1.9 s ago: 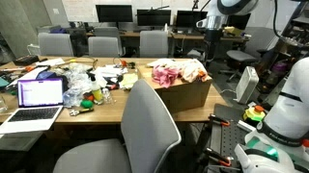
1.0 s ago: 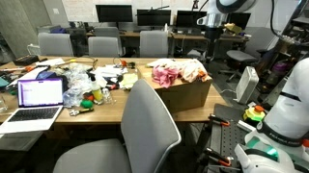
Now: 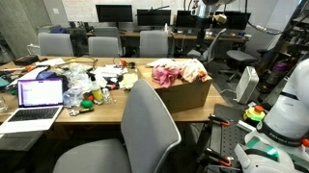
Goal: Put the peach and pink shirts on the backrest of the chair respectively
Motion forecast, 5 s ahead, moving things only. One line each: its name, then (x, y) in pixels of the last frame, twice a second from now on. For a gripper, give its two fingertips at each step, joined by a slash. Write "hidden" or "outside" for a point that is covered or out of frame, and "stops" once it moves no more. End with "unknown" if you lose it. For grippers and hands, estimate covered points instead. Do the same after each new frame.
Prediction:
peach shirt: (193, 70) (193, 70) (193, 71) (193, 72) (193, 73) (195, 72) (197, 69) (199, 66) (198, 56) (194, 50) (187, 51)
gripper: (200, 47)/(198, 51) (198, 56)/(194, 57) (197, 64)/(192, 66) (196, 70)/(191, 71) (196, 75)/(190, 76) (194, 76)/(191, 77) (196, 72)/(195, 72) (202, 63)/(201, 63) (203, 51)/(203, 51) (199, 43)/(199, 44) (193, 44)/(194, 45)

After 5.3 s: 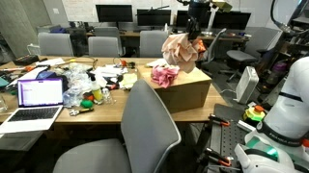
peach shirt: (182, 52) (184, 59) (186, 66) (182, 65) (175, 67) (169, 75) (166, 84) (165, 90) (165, 91) (165, 95) (163, 101)
gripper: (188, 44)/(189, 46) (185, 50)/(186, 51) (191, 56)/(193, 58) (189, 56)/(192, 58) (181, 56)/(183, 57) (174, 65)/(177, 67) (171, 74)/(174, 76) (170, 79)/(173, 81) (170, 80)/(173, 82) (170, 81)/(173, 83) (167, 78)/(177, 85)

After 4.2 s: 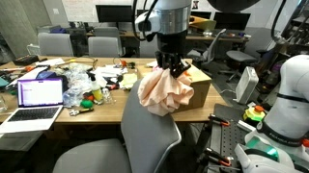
peach shirt: (166, 91) (164, 97) (162, 104) (161, 109) stops
gripper: (170, 80)/(173, 82) (170, 81)/(174, 84) (165, 75)/(178, 85) (164, 65)/(177, 77) (167, 52)/(175, 61) (167, 43)/(172, 51) (167, 37)/(169, 44) (165, 37)/(166, 44) (160, 41)/(159, 46) (154, 44)/(149, 46) (159, 53)/(152, 53)

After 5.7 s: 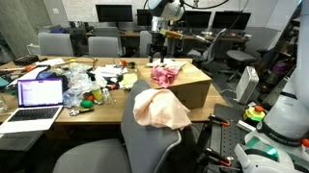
pink shirt: (165, 75) (165, 75) (165, 76) (165, 76) (165, 77) (164, 77) (164, 77) (165, 75) (166, 68) (165, 59) (162, 52)
gripper: (162, 63)/(152, 63) (167, 68)/(156, 69) (172, 71)/(160, 72) (173, 74)/(161, 75) (169, 76)/(156, 77) (170, 80)/(157, 81) (167, 82)/(161, 82) (165, 80)/(162, 80) (166, 71)/(163, 71) (167, 62)/(164, 61) (165, 55)/(163, 55)

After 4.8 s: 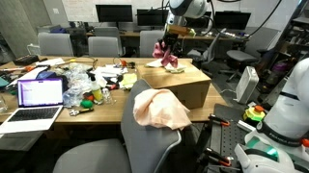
pink shirt: (165, 54) (157, 49) (149, 49) (144, 51) (141, 54) (145, 61) (147, 62) (147, 64) (146, 65) (148, 68) (148, 68)
gripper: (167, 57)/(164, 57) (161, 52)/(159, 52) (155, 52)/(153, 52) (151, 54)/(148, 55) (149, 57)/(146, 58) (154, 64)/(151, 65) (156, 66)/(154, 67) (158, 68)/(156, 69) (157, 68)/(155, 70) (160, 71)/(158, 73) (161, 71)/(159, 73)

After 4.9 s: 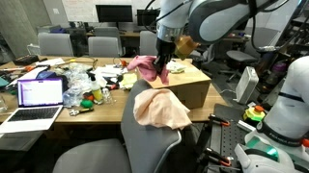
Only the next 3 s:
pink shirt: (149, 68) (146, 67) (143, 66) (147, 87) stops
gripper: (161, 71)/(159, 73) (159, 70)/(158, 72) (157, 68)/(155, 70) (158, 64)/(153, 72) (162, 61)/(154, 73) (177, 60)/(172, 72) (196, 55)/(189, 64)

